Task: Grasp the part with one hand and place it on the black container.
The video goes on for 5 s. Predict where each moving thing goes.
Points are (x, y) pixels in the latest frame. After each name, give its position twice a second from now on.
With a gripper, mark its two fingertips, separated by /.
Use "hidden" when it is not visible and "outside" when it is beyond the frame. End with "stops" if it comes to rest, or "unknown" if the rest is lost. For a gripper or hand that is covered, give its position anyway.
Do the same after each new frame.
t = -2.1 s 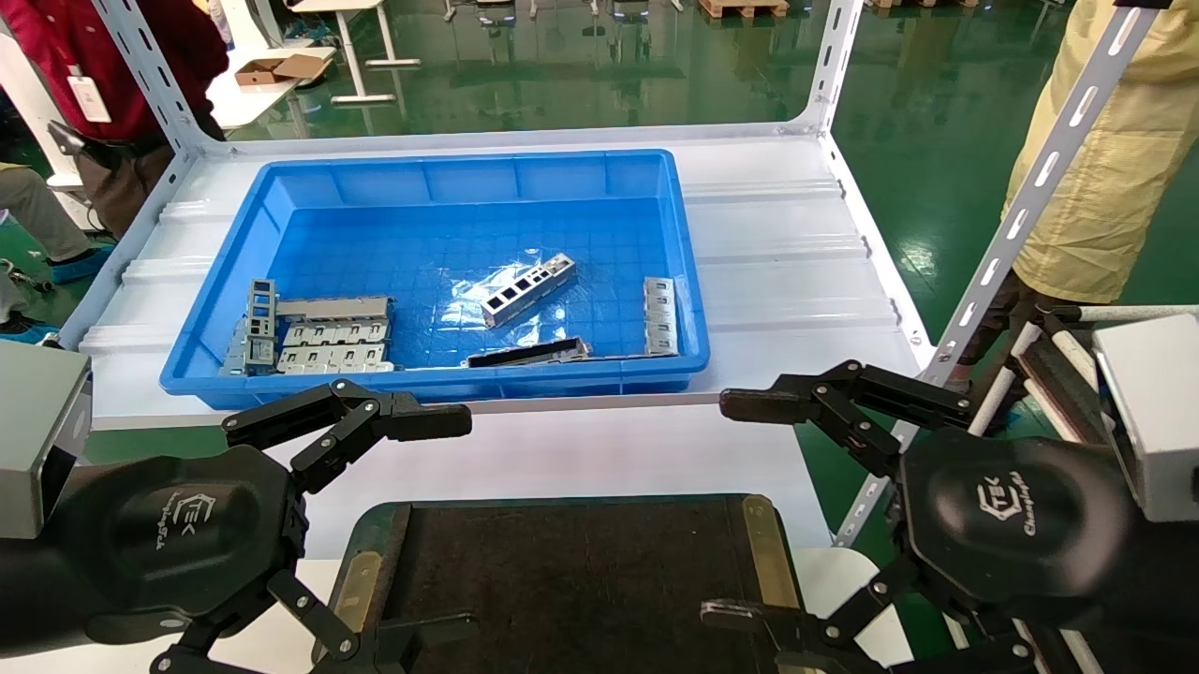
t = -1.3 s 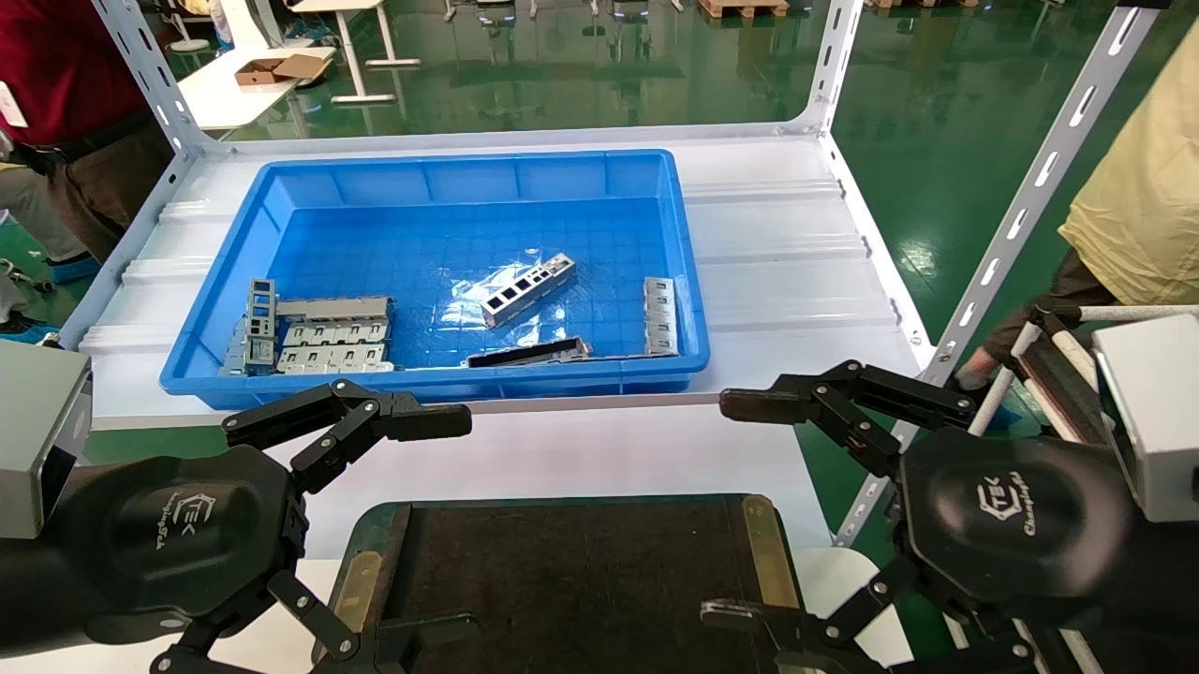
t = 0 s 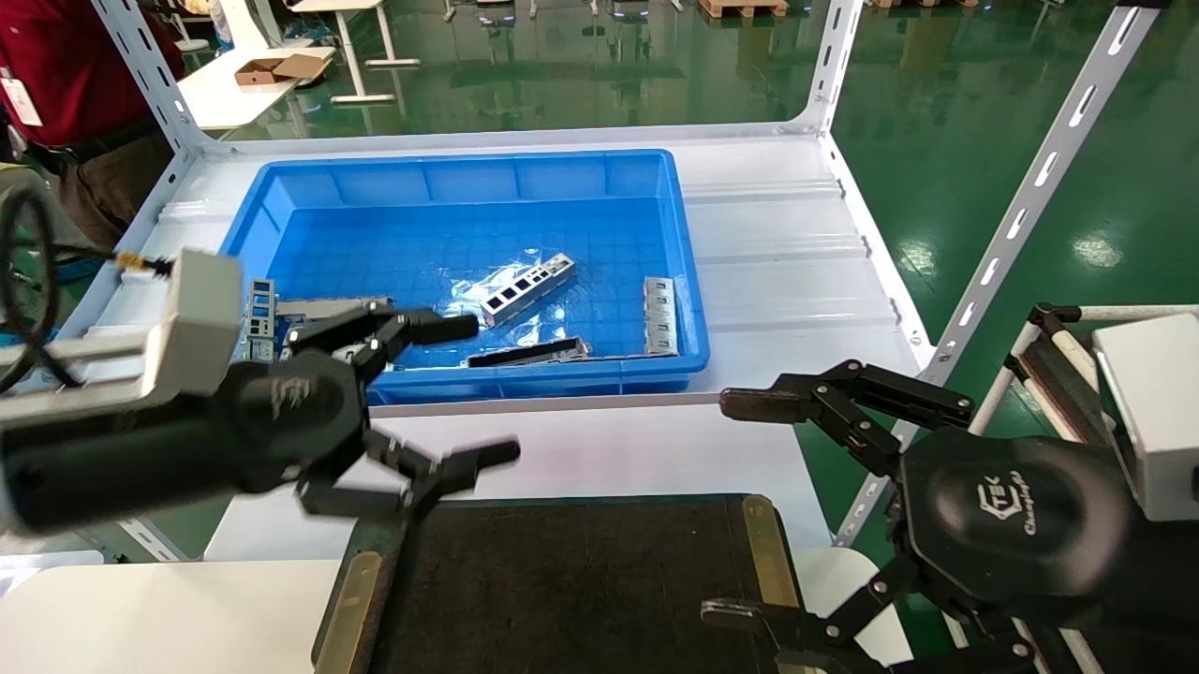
perforated silver metal bracket: (528, 290) (528, 290) (528, 290) (528, 290) (528, 290) (524, 283) (517, 269) (526, 250) (565, 223) (620, 233) (649, 397)
robot's left gripper: (496, 441)/(467, 337) (528, 333)/(488, 262) (544, 297)/(501, 240) (536, 303)/(491, 255) (522, 307)/(474, 266) (508, 305)/(462, 271) (500, 296)/(470, 275) (499, 287)/(486, 277) (547, 249)/(536, 241) (574, 273)/(566, 262) (591, 469)/(585, 452)
robot's right gripper: (720, 613)/(719, 401) (720, 613)/(719, 401) (719, 613)/(719, 401) (719, 613)/(719, 401) (719, 613)/(719, 401) (711, 601)/(712, 408) (690, 559)/(693, 435) (679, 513)/(680, 471) (678, 497)/(678, 486) stops

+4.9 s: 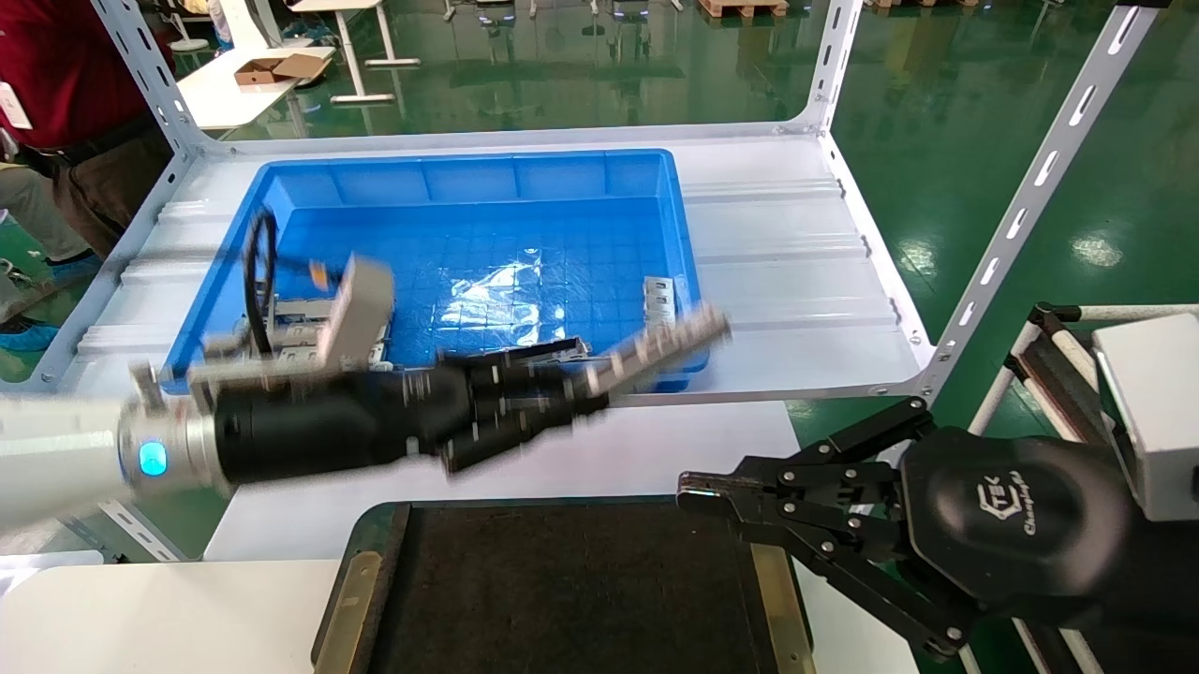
perforated silver metal bracket: (650, 354) (644, 569) (584, 595) (587, 575) (579, 560) (577, 569) (577, 569) (581, 576) stops
robot's left gripper: (587, 417)/(581, 402) (591, 630)/(584, 614) (563, 644)/(552, 636) (573, 618)/(561, 615) (573, 603)/(562, 603) (574, 609)/(562, 610) (572, 611)/(560, 612) (580, 607)/(555, 610) (591, 595)/(544, 591) (572, 622)/(513, 597) (524, 669)/(472, 621)
robot's right gripper: (678, 497)/(678, 486) (678, 497)/(678, 486) (678, 497)/(678, 486) (678, 497)/(678, 486) (678, 497)/(678, 486) (678, 497)/(678, 486) (678, 500)/(679, 484) (681, 526)/(683, 460) (698, 577)/(701, 422) (716, 607)/(716, 404) (719, 613)/(719, 401)

